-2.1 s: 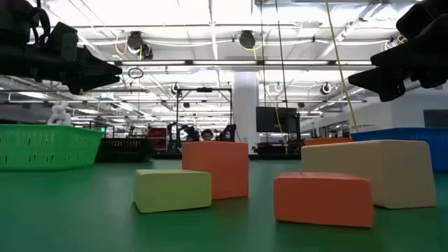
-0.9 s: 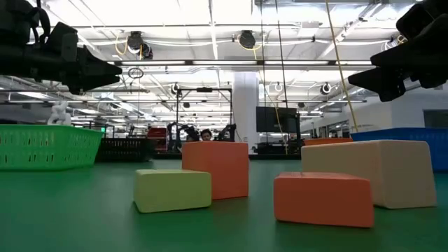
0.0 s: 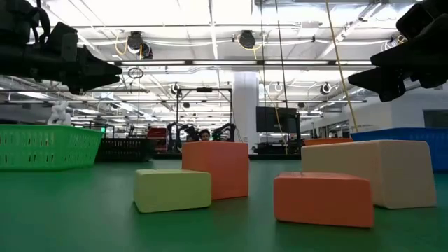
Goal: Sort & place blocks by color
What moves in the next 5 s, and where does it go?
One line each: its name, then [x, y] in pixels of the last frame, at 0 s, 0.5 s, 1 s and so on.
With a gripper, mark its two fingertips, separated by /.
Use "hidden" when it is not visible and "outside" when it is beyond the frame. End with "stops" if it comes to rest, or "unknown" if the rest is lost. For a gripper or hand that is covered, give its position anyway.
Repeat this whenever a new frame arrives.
robot's left gripper: [121, 80]/[123, 73] [121, 80]/[123, 73] [121, 79]/[123, 71] [123, 74]/[123, 64] [132, 77]/[129, 66] [146, 85]/[138, 75] [167, 108]/[150, 109] [199, 126]/[185, 131] [211, 140]/[186, 151] [219, 165]/[188, 178] [222, 163]/[192, 175]

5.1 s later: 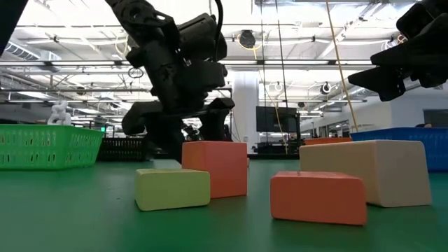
long wooden plank: hidden [203, 165] [195, 144] [187, 123] [143, 113] [74, 111] [30, 123] [25, 142] hidden hidden hidden
robot's left gripper: [221, 164]/[192, 175] [197, 174]/[180, 178] [192, 176]/[186, 177] [205, 140]/[202, 139] [156, 88]/[155, 85] [75, 107]/[74, 106] [50, 128]/[52, 129] [55, 116]/[57, 115] [44, 83]/[36, 54] outside outside

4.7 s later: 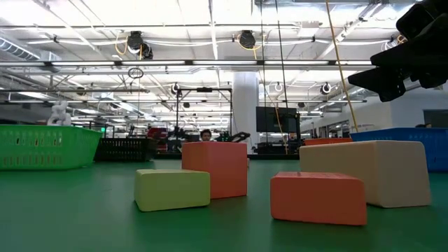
green block: hidden hidden hidden [7, 91] [86, 89] hidden hidden hidden hidden hidden hidden
robot's left gripper: outside outside outside outside [119, 77]/[124, 78] [132, 104]/[139, 108] [126, 132]/[134, 135] [125, 133]/[137, 136] [157, 108]/[172, 107] [195, 102]/[211, 95] [217, 133]/[235, 135]

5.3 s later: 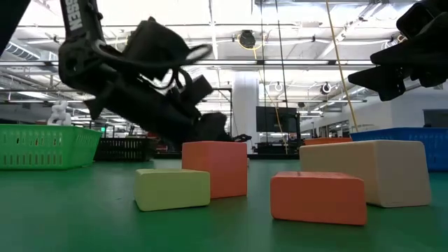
flat wooden block: [232, 162] [233, 162] [237, 125] [154, 101] [91, 99] [57, 130] hidden hidden hidden hidden hidden
robot's left gripper: [221, 153]/[241, 157] [221, 170]/[231, 171] [231, 125]/[239, 122] [164, 95]/[170, 90] [64, 105]/[69, 100] [38, 112]/[51, 109] [59, 86]/[71, 55] outside outside outside outside

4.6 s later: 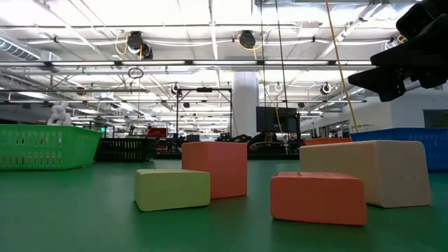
robot's left gripper: outside outside [86, 145]/[91, 131] outside outside outside outside [287, 12]/[287, 12] outside outside [279, 1]/outside
robot's right gripper: [369, 96]/[350, 107] [369, 96]/[350, 107] [369, 95]/[350, 106] [364, 53]/[348, 82] [369, 2]/[349, 38] [363, 12]/[347, 47] [351, 52]/[345, 86] [361, 75]/[338, 98] [353, 157]/[325, 150] [338, 197]/[315, 187] [321, 205]/[314, 202]

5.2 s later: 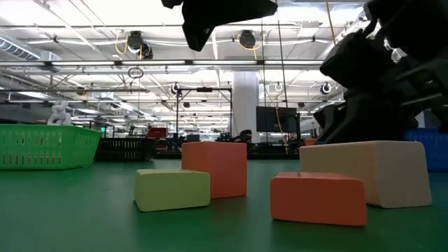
blue block: hidden [333, 106] [331, 108] [339, 121] hidden hidden hidden hidden hidden hidden hidden
red-orange cube: [214, 170] [214, 170] [214, 170] [214, 170] [214, 170] [214, 170] [214, 170] [214, 170] [224, 156] [233, 141] [243, 127]
robot's left gripper: [276, 9]/outside [275, 12]/outside [275, 13]/outside [276, 26]/[283, 1] [267, 45]/[273, 22] [224, 91]/[225, 74] [211, 90]/[214, 60] [218, 120]/[227, 95] [225, 134]/[242, 110] [213, 183]/[229, 175] [245, 134]/[256, 128]
robot's right gripper: [316, 193]/[313, 193] [308, 119]/[308, 119] [315, 116]/[315, 116] [330, 132]/[330, 132] [327, 137]/[332, 137] [295, 120]/[303, 125] [278, 81]/[281, 96] [287, 71]/[287, 89] [291, 67]/[289, 86] [291, 67]/[289, 86] [297, 63]/[296, 90]

